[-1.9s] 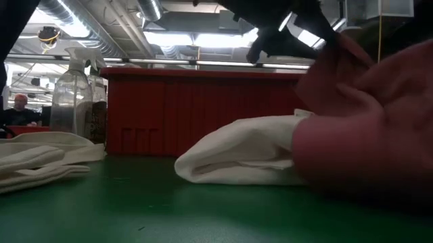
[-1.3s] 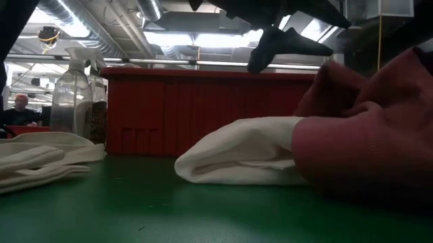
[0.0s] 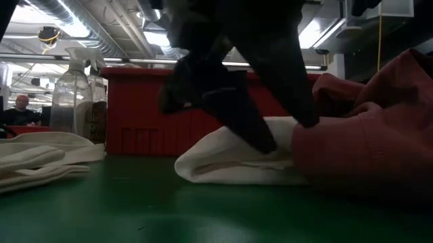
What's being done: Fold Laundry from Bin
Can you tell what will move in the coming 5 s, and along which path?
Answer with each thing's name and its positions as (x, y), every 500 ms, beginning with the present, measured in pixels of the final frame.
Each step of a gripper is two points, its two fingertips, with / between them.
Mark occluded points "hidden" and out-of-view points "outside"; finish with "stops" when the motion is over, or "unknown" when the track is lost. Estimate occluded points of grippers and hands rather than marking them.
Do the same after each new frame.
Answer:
dark pink garment: (375, 132) (376, 132) (379, 131) (380, 131) (380, 132) (379, 123) (373, 92) (361, 38) (390, 24) (350, 65) (344, 115)
robot's left gripper: (272, 147)/(308, 123) (295, 146)/(330, 125) (317, 131)/(334, 120) (323, 127)/(327, 124) (319, 128)/(323, 126) (322, 125)/(324, 123) (314, 19)/(314, 19) outside outside (215, 20)/(215, 20) (222, 102)/(222, 102)
robot's right gripper: (373, 0)/(359, 9) outside/(356, 7) (342, 29)/(331, 33) (341, 57)/(326, 57) (348, 103)/(332, 100) (347, 104)/(343, 103) (376, 26)/(375, 27) outside outside outside outside

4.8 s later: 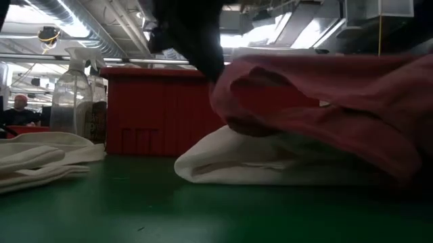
dark pink garment: (345, 109) (342, 123) (342, 134) (342, 135) (342, 135) (342, 135) (340, 135) (338, 136) (335, 136) (342, 125) (350, 110)
robot's left gripper: (221, 84)/(221, 84) (222, 102)/(222, 102) (221, 101)/(221, 101) (222, 101)/(222, 101) (223, 101)/(223, 101) (223, 101)/(223, 101) (221, 99)/(221, 99) (220, 99)/(220, 99) (220, 98)/(220, 98) (203, 24)/(203, 24) outside

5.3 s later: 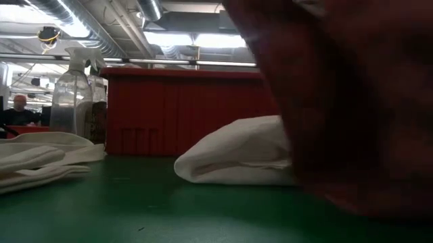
dark pink garment: (355, 101) (353, 99) (346, 113) (348, 122) (357, 126) (361, 126) (363, 125) (366, 124) (365, 129) (359, 135) (348, 142)
folded white garment: (318, 150) (318, 150) (318, 150) (322, 151) (324, 152) (326, 152) (328, 153) (329, 153) (325, 152) (316, 150) (303, 150)
robot's left gripper: outside outside (222, 11)/(222, 11) (230, 99)/(230, 99) (223, 99)/(229, 96) (260, 71)/(272, 58) outside (337, 74)/(358, 69) (265, 149)/(271, 156) (208, 177)/(207, 183) (183, 150)/(182, 152)

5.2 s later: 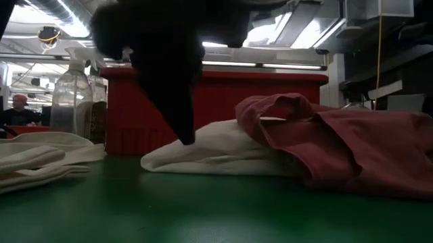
dark pink garment: (345, 145) (345, 145) (345, 145) (345, 145) (346, 135) (356, 92) (361, 80) (362, 79) (362, 81) (353, 93) (338, 110)
robot's left gripper: (188, 145)/(187, 146) (306, 79)/(329, 51) (382, 84)/(420, 77) (354, 171)/(377, 189) (380, 174)/(381, 175) outside outside outside outside (376, 54)/(376, 54) (310, 103)/(310, 103)

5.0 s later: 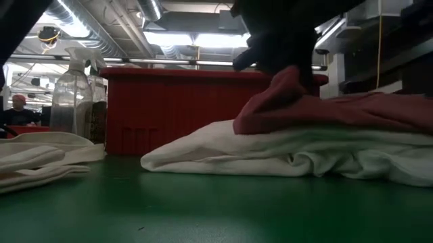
dark pink garment: (338, 110) (337, 112) (338, 114) (352, 105) (353, 103) (353, 103) (353, 103) (352, 99) (345, 103) (339, 107) (336, 108)
robot's left gripper: (310, 103)/(310, 103) (300, 107)/(301, 107) (318, 97)/(318, 97) (376, 52)/(376, 52) (381, 47)/(381, 47) (382, 46)/(382, 46) (382, 46)/(382, 46) (374, 53)/(375, 53) (351, 72)/(352, 72) (330, 85)/(336, 84) (329, 60)/(351, 50)
robot's right gripper: outside outside outside/(417, 85) outside outside outside outside outside outside (422, 97)/(421, 98) (422, 97)/(421, 98)

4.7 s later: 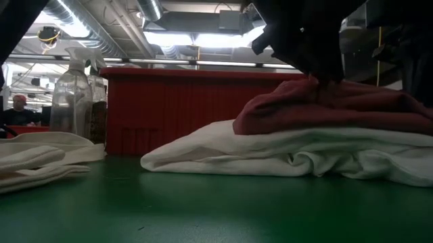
dark pink garment: (336, 109) (336, 108) (336, 108) (338, 110) (339, 100) (338, 87) (335, 92) (335, 93) (335, 93) (335, 94) (335, 97)
robot's left gripper: (328, 80)/(342, 79) (334, 43)/(357, 23) (296, 87)/(312, 81) (288, 106)/(302, 103) (281, 81)/(282, 81) (274, 35)/(274, 35) (257, 75)/(263, 67) (242, 70)/(255, 53) outside outside (392, 54)/(432, 29)
robot's right gripper: (422, 97)/(421, 98) (422, 98)/(422, 98) (423, 98)/(422, 98) (423, 98)/(422, 98) outside outside outside stops

